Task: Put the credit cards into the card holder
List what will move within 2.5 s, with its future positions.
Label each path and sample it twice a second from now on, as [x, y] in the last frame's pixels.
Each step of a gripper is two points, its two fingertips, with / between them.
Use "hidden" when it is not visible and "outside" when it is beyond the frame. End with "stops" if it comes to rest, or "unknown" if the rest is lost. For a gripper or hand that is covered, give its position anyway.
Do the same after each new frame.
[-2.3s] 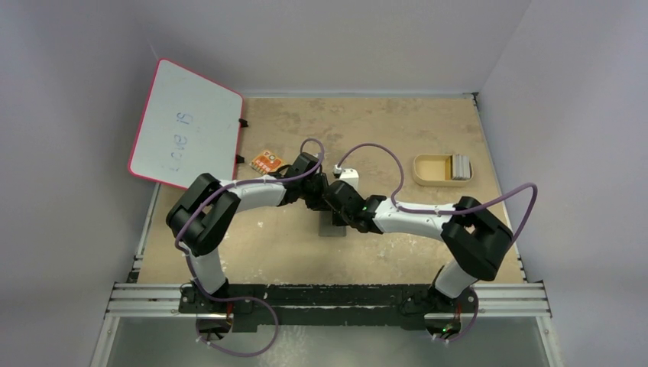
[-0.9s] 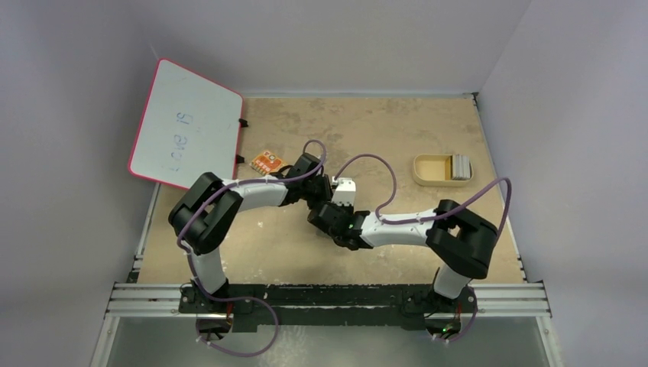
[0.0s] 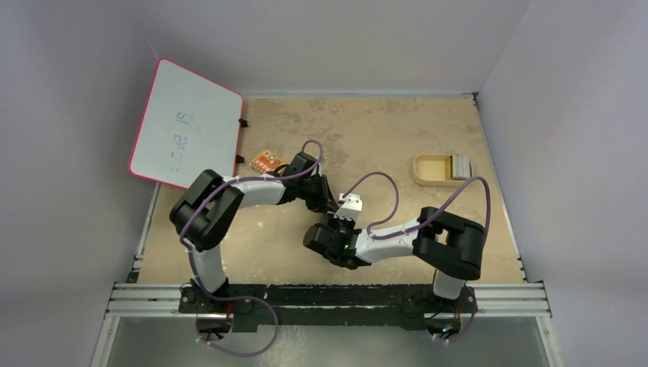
robot's left gripper: [336, 210]/[338, 209] [336, 210]/[338, 209] [314, 185]/[317, 184] [279, 137]/[296, 132] [274, 169]/[292, 168] [269, 175]/[288, 174]
robot's right gripper: [335, 224]/[335, 224] [331, 223]/[331, 223] [321, 229]/[327, 229] [331, 198]/[356, 197] [341, 175]/[370, 177] [345, 176]/[372, 178]

